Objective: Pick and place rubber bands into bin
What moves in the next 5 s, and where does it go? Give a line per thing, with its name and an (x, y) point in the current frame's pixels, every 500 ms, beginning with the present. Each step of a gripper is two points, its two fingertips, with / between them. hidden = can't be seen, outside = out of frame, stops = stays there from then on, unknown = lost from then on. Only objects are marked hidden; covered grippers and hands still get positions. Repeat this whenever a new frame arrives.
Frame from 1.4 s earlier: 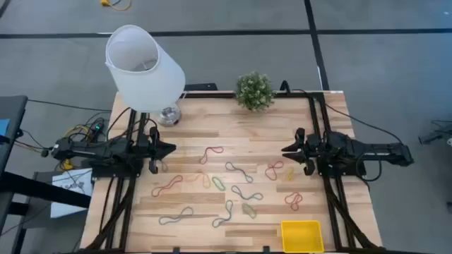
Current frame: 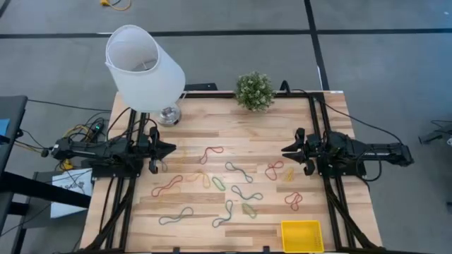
robot's left gripper: (176, 147)/(176, 148) (176, 147)/(176, 148) (176, 147)/(176, 148) (176, 147)/(176, 148) (176, 147)/(176, 148) (176, 146)/(176, 148) (176, 147)/(176, 149) (171, 137)/(172, 144) (173, 140)/(173, 147) (172, 138)/(173, 146) (171, 135)/(171, 143)

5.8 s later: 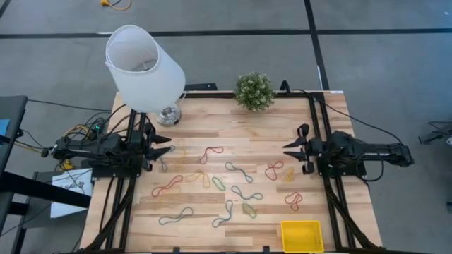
robot's right gripper: (284, 151)/(283, 147) (298, 143)/(297, 139) (293, 140)/(292, 135) (283, 172)/(285, 170) (300, 196)/(303, 195) (299, 198)/(302, 196) (296, 196)/(299, 194) (297, 197)/(301, 195) (297, 197)/(297, 197) (297, 203)/(297, 203) (303, 235)/(303, 235)

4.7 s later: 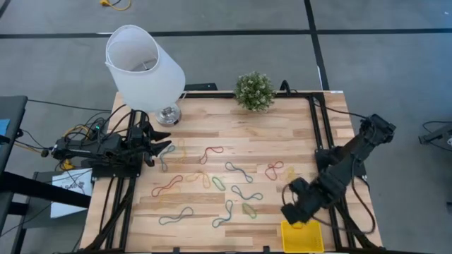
robot's right gripper: (302, 214)/(302, 214) (301, 240)/(301, 240) (302, 233)/(303, 233) (293, 229)/(293, 229) (291, 231)/(293, 229) (284, 226)/(288, 221) (265, 185)/(269, 180) (273, 168)/(276, 163) (270, 168)/(273, 163) stops

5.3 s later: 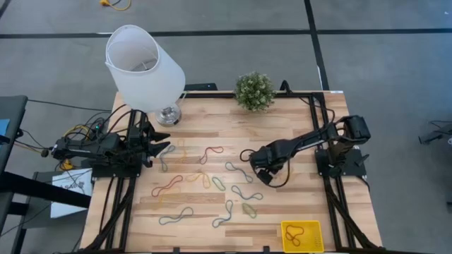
red rubber band: (274, 170) hidden hidden hidden (288, 232) hidden hidden (290, 234) stops
robot's left gripper: (170, 135)/(171, 142) (171, 135)/(171, 142) (171, 136)/(171, 142) (171, 136)/(171, 143) (171, 136)/(171, 142) (171, 135)/(171, 142) (171, 135)/(171, 142) (172, 139)/(173, 146) (176, 137)/(178, 144) (173, 153)/(174, 160) (172, 171)/(172, 177)
robot's right gripper: (273, 169)/(273, 169) (281, 203)/(281, 203) (294, 235)/(294, 235) (293, 231)/(294, 230) (292, 234)/(295, 232) (266, 214)/(268, 209) (225, 157)/(227, 153) (225, 146)/(227, 143) (220, 145)/(222, 141) (221, 152)/(222, 148) (220, 154)/(222, 150)

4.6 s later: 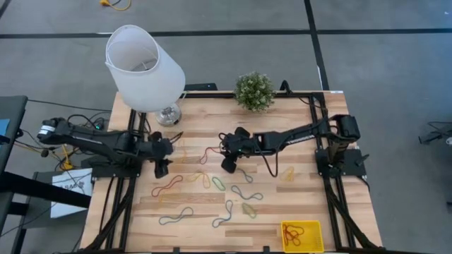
long red rubber band: (167, 186) (167, 186) (167, 186) (167, 186) (167, 186) hidden hidden (184, 166) (186, 163) stops
robot's left gripper: (171, 156)/(172, 163) (174, 171)/(174, 178) (173, 174)/(173, 181) (173, 174)/(174, 181) (173, 175)/(174, 178) (177, 176)/(177, 176) (183, 164)/(183, 164) (187, 155)/(187, 155) stops
robot's right gripper: (221, 153)/(222, 149) (221, 154)/(222, 150) (220, 154)/(222, 150) (220, 154)/(222, 150) (220, 154)/(222, 150) (220, 154)/(222, 150) (207, 158)/(208, 154) (194, 165)/(195, 154) (183, 161)/(184, 151) (191, 159)/(191, 159) (190, 160)/(190, 160)

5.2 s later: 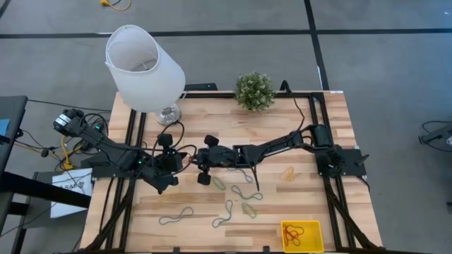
long red rubber band: (186, 162) (186, 162) (186, 161) (208, 170) (259, 206) (284, 220) (295, 235) (294, 234) stops
robot's left gripper: (187, 153)/(187, 153) (187, 153)/(187, 153) (187, 153)/(187, 154) (184, 141)/(186, 148) (182, 138)/(184, 144) (182, 138)/(184, 144) (182, 138)/(185, 144) (182, 139)/(185, 145) (182, 139)/(185, 145) (182, 139)/(185, 145) (186, 137)/(188, 143)
robot's right gripper: (189, 161)/(189, 158) (188, 160)/(189, 156) (190, 157)/(190, 157) (209, 165)/(209, 165) (263, 210)/(263, 210) (288, 225)/(288, 225) (298, 242)/(298, 242) (294, 238)/(294, 238) (292, 233)/(296, 229) (291, 240)/(299, 232) (253, 191)/(259, 183)

